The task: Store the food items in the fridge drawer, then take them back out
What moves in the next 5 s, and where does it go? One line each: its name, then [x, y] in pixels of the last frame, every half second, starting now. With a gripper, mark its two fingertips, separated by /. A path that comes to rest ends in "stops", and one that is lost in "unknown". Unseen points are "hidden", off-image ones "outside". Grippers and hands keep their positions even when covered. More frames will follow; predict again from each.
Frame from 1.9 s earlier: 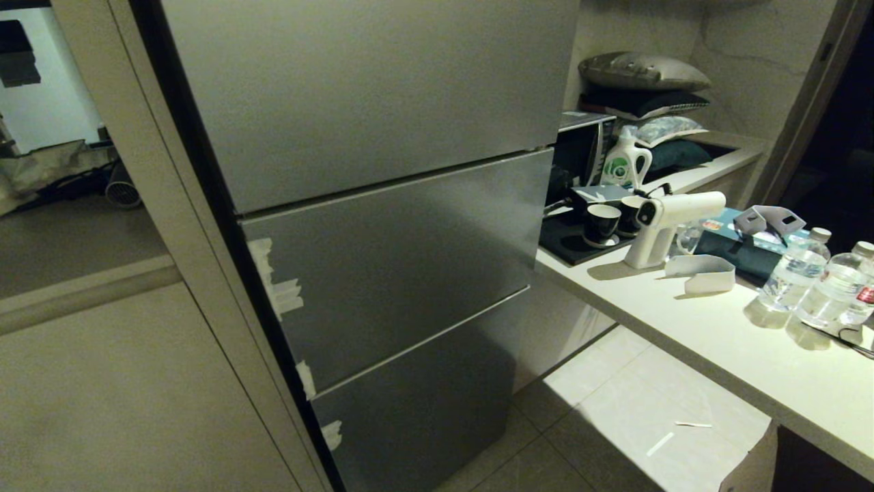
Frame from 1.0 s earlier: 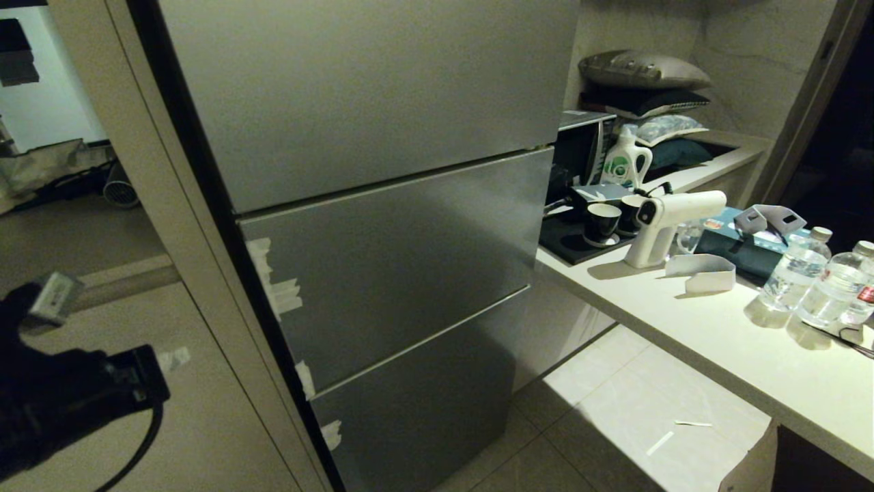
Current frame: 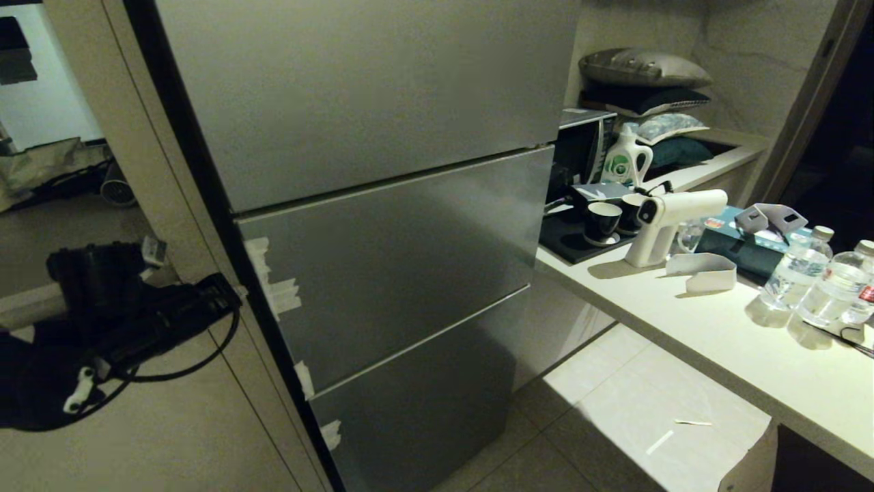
silver middle fridge door: [408, 265] [408, 265] [408, 265] [413, 272] [421, 282] [454, 300] [518, 304] [581, 297] [645, 289] [695, 288] [719, 299]
clear plastic fridge drawer: hidden hidden hidden hidden hidden hidden [400, 277] [400, 277] [400, 277] [410, 277] [438, 275]
robot's left gripper: [239, 280]/[241, 279] [257, 271]/[259, 270] [268, 272]/[270, 271] [279, 282]/[280, 281] [283, 293]/[285, 293] [315, 322]/[317, 322] [299, 374]/[301, 374] [131, 347]/[132, 347] outside outside outside

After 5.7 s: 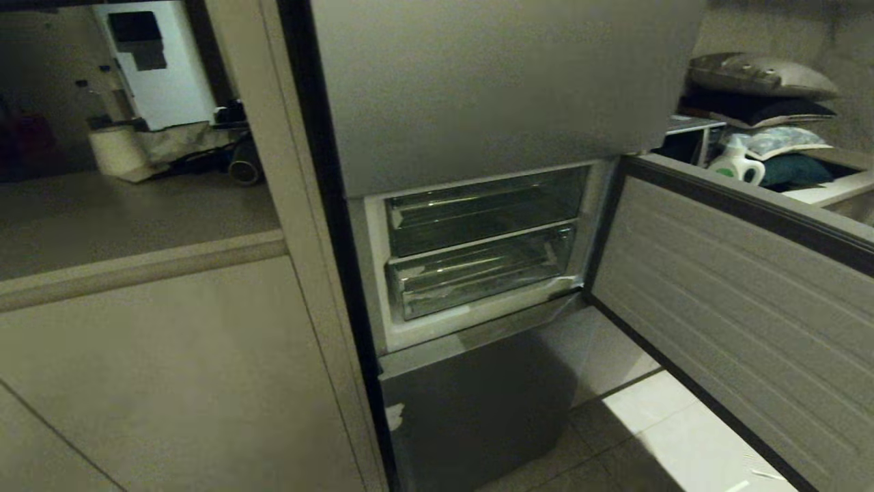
silver middle fridge door: [754, 314] [802, 340] [851, 366] [853, 359] [847, 347] [842, 336] stops
clear plastic fridge drawer: [481, 273] [583, 287] [686, 302] [692, 295] [684, 286] [676, 277] stops
robot's right gripper: outside outside outside outside outside outside [854, 404]/outside [651, 330]/[695, 324] [594, 297]/[642, 295] [574, 283]/[622, 283] [566, 276]/[612, 277]

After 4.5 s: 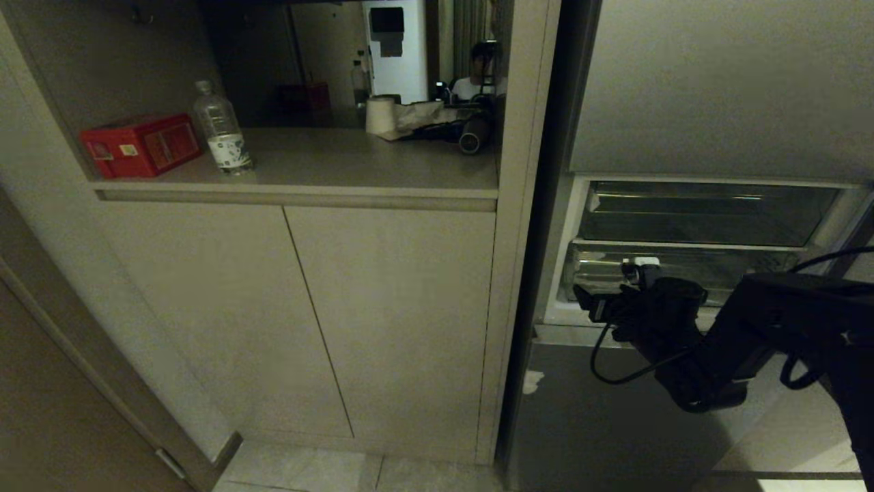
clear plastic fridge drawer: [676, 276] [676, 276] [676, 276] [676, 276] [676, 276] [676, 276] [676, 276] [681, 285] [685, 292] stops
robot's right gripper: [574, 282]/[621, 282] [566, 275]/[612, 276] [563, 268]/[608, 270] [561, 264]/[606, 266] [561, 260]/[605, 263] [564, 261]/[598, 263] [572, 265]/[573, 265] [577, 271]/[578, 271] [584, 292]/[596, 292] [589, 326]/[628, 327] [620, 260]/[672, 264]

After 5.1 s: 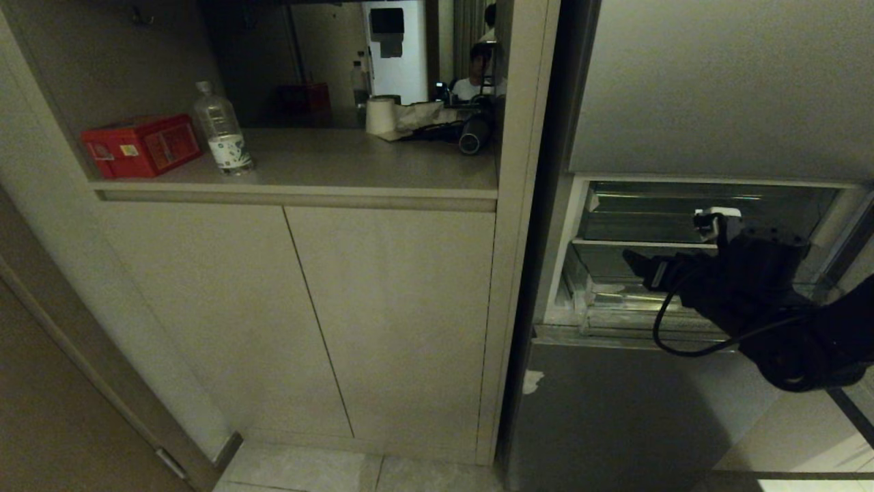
clear plastic fridge drawer: [687, 297] [687, 297] [687, 297] [691, 305] [695, 311] [696, 313] [702, 321] [707, 329] stops
robot's right gripper: [624, 246]/[676, 250] [630, 246]/[682, 246] [634, 267]/[686, 266] [655, 286]/[712, 284] [690, 288]/[753, 286] [682, 278]/[743, 276] [672, 302]/[730, 299] [685, 299]/[745, 298] [711, 255]/[768, 253] outside outside

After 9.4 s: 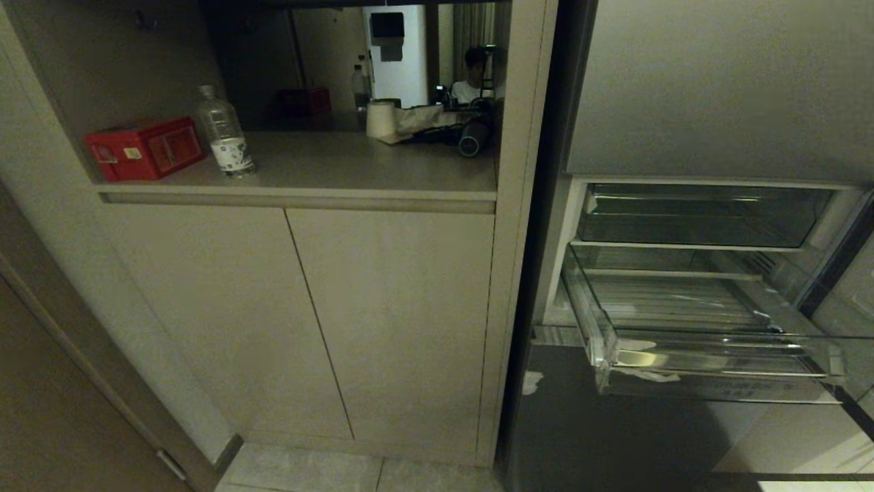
green bell pepper: hidden hidden hidden hidden hidden hidden hidden hidden [796, 277] [735, 261] [711, 266]
robot's right gripper: outside outside outside outside outside outside outside outside [774, 263]/[812, 273] [715, 247]/[749, 256] [697, 246]/[732, 259]

